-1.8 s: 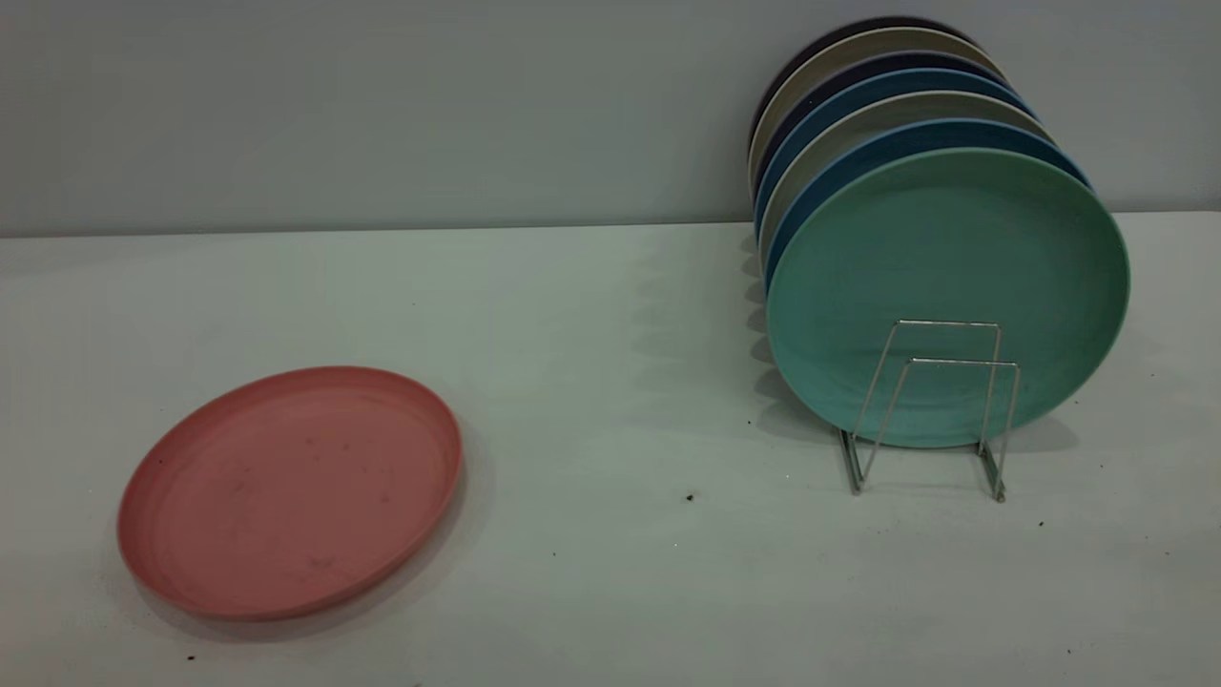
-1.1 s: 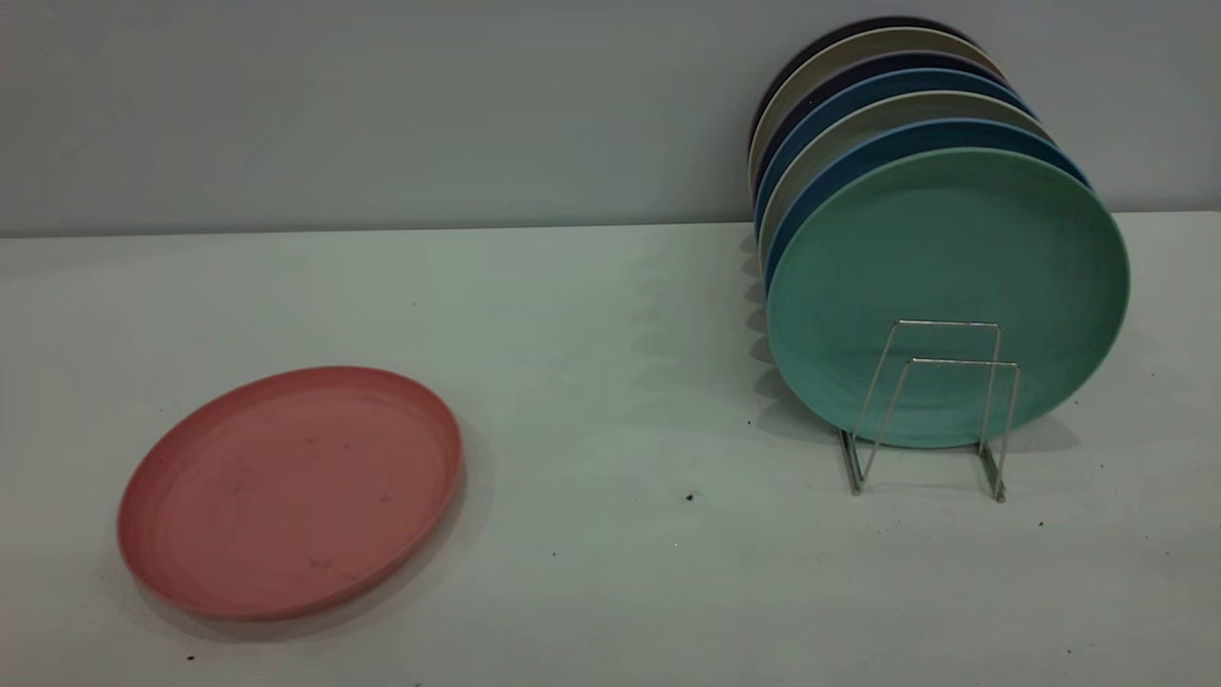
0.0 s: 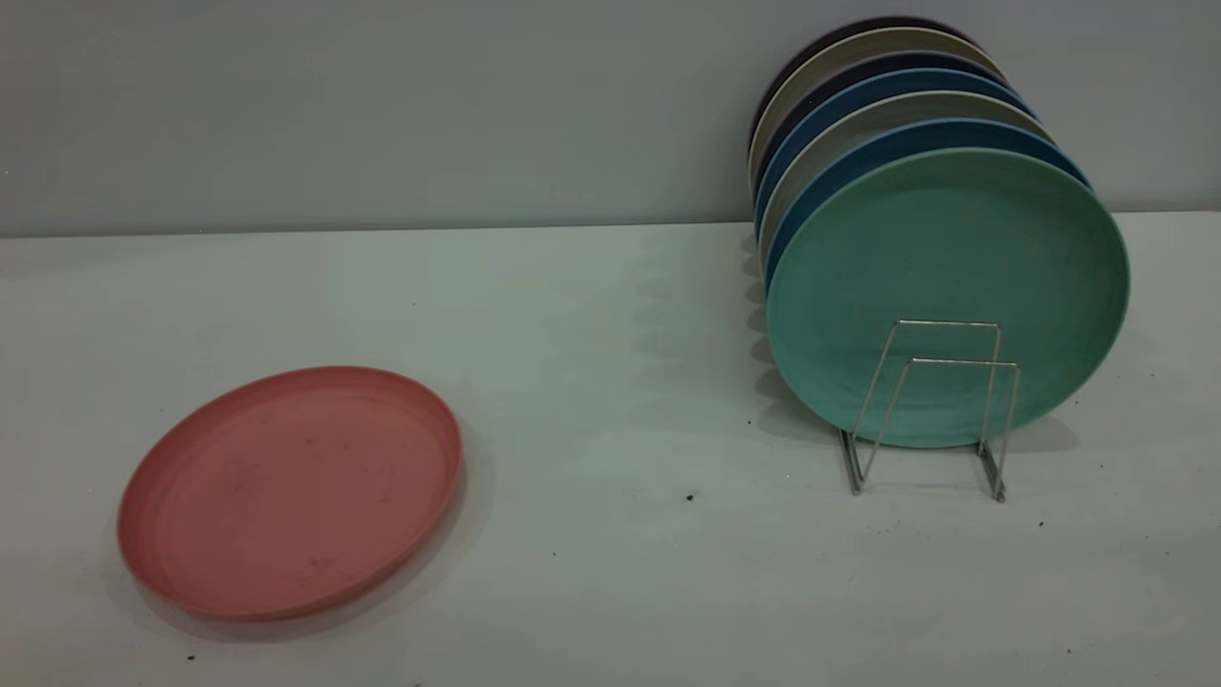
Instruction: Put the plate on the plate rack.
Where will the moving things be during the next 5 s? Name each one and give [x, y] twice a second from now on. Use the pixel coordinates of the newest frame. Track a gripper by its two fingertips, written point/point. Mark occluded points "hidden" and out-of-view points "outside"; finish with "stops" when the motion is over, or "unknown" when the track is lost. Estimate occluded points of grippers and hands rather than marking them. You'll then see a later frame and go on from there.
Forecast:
pink plate: [290, 492] [290, 492] [290, 492] [290, 492] [290, 492] [290, 492] [290, 492] [295, 491] [311, 485] [322, 490] [343, 438]
robot's left gripper: outside outside outside outside outside [24, 516]/[80, 479] [85, 522]/[128, 487] [108, 537]/[148, 500] [144, 548]/[181, 515] [161, 538]/[163, 536] [173, 458]/[174, 456]

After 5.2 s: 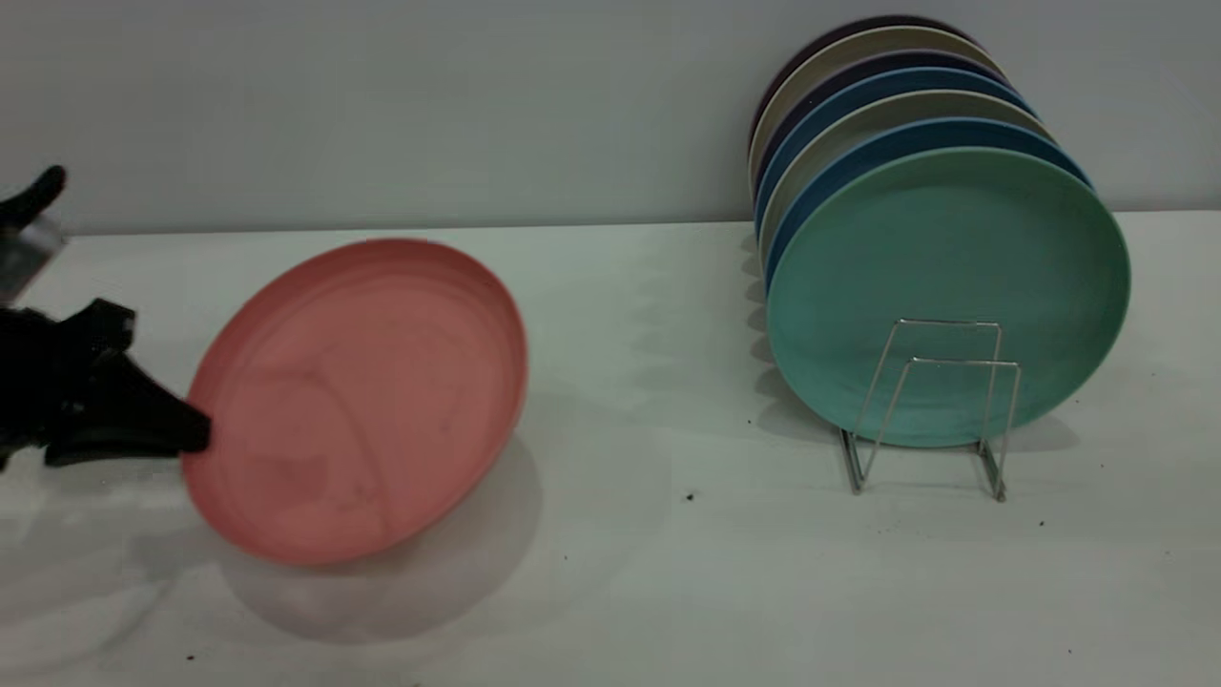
pink plate: [355, 401] [487, 318] [675, 357] [752, 362] [830, 377] [861, 382] [963, 403] [1016, 365] [1020, 284] [1024, 202] [1026, 178]
robot's left gripper: [196, 434]/[198, 433] [328, 318]/[330, 318] [491, 342]/[492, 341] [560, 353]/[561, 352] [599, 354]/[601, 353] [630, 352]/[633, 351] [443, 272]/[458, 240] [372, 260]/[386, 226] stops
robot's right gripper: outside [1079, 229]/[1120, 250] [968, 251]/[1003, 273] [933, 303]/[966, 326] [912, 311]/[939, 337] [930, 338]/[940, 346] [1012, 356]/[1021, 360] [1113, 275]/[1120, 265] [1158, 140]/[1159, 123] [1100, 59]/[1100, 42] [1055, 106]/[1054, 88]

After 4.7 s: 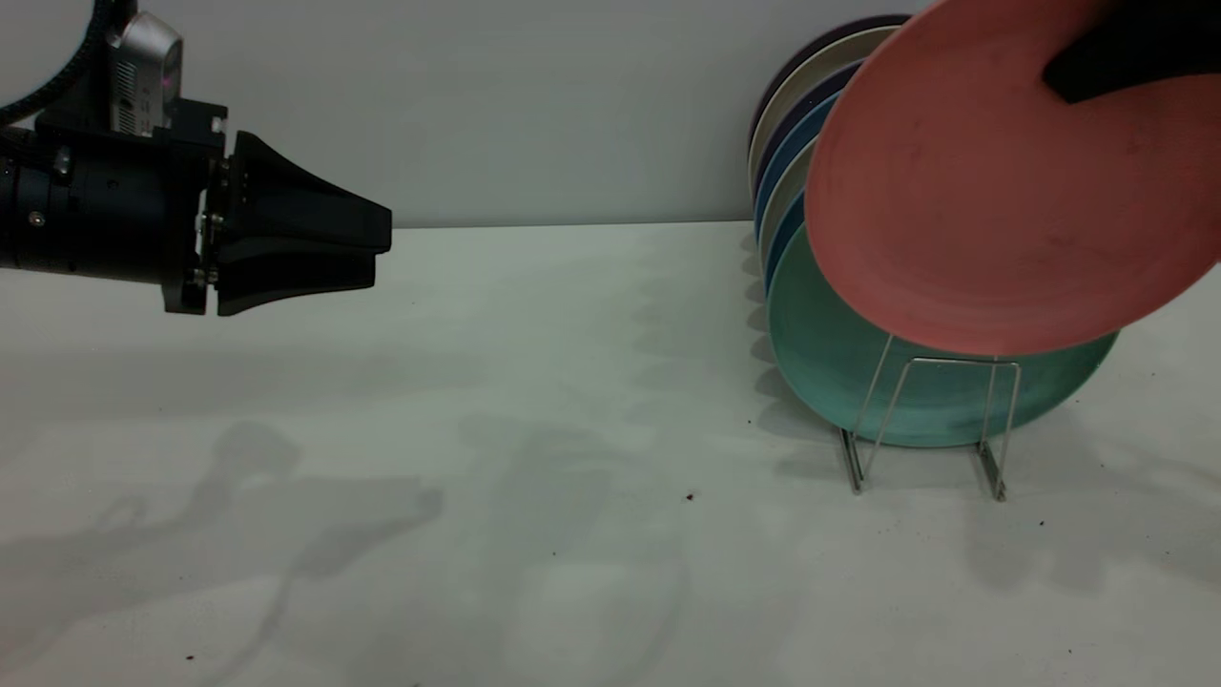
pink plate: [1026, 166] [1026, 188] [1025, 189] [1018, 201] [1012, 213] [1007, 223] [1002, 218] [969, 236] [963, 264] [959, 293] [958, 306]
robot's left gripper: [372, 266]/[386, 231] [371, 267]/[386, 234] [371, 267]/[386, 234] [371, 268]/[386, 235] [371, 275]/[385, 243] [368, 294]/[383, 265] stops
robot's right gripper: [1059, 81]/[1059, 63] [1048, 117]/[1048, 100] [1043, 119]/[1043, 102] [1042, 117]/[1043, 100] [1026, 156]/[1026, 141] [1022, 154]/[1023, 139] [1016, 149]/[1017, 134] [981, 169]/[982, 154] [981, 169]/[982, 154] [981, 171]/[983, 153] [980, 180]/[982, 149]

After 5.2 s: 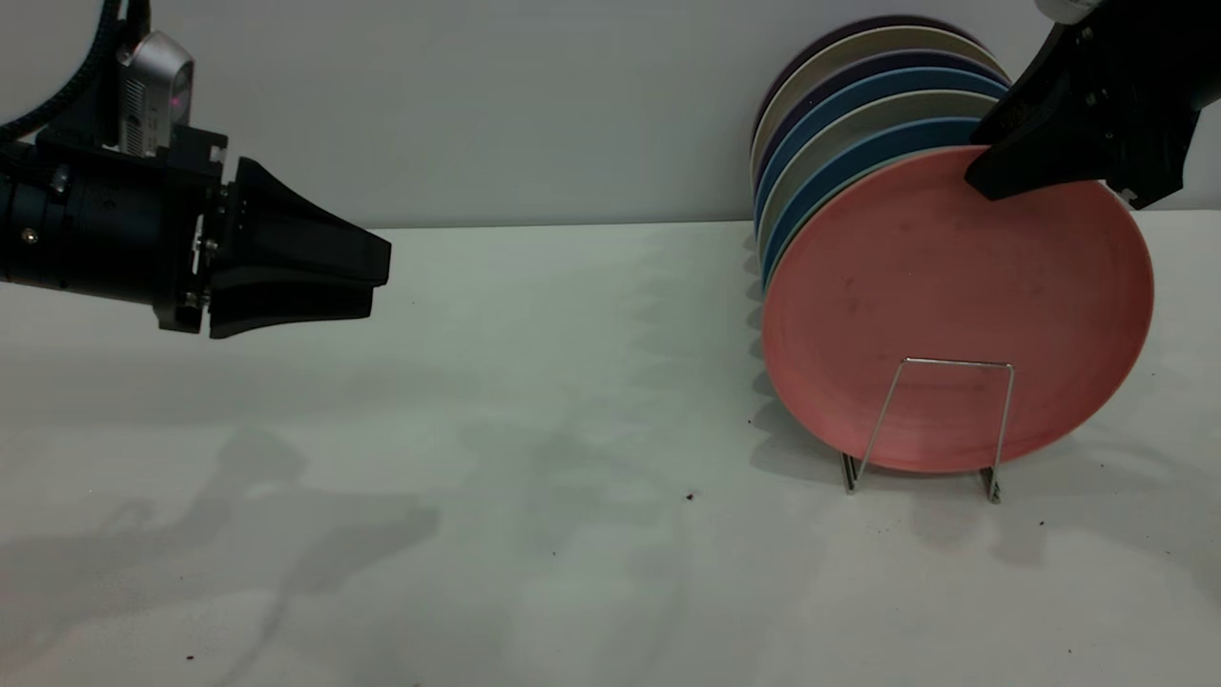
pink plate: [958, 309] [961, 331] stops
robot's left gripper: [368, 295]/[383, 264] [363, 302]/[380, 273] [335, 321]/[360, 293] [164, 290]/[209, 276] outside outside outside outside outside outside outside
robot's right gripper: [979, 181]/[981, 150] [973, 202]/[975, 151] [983, 125]/[1003, 87] [1068, 170]/[1123, 191] outside outside outside outside outside stops

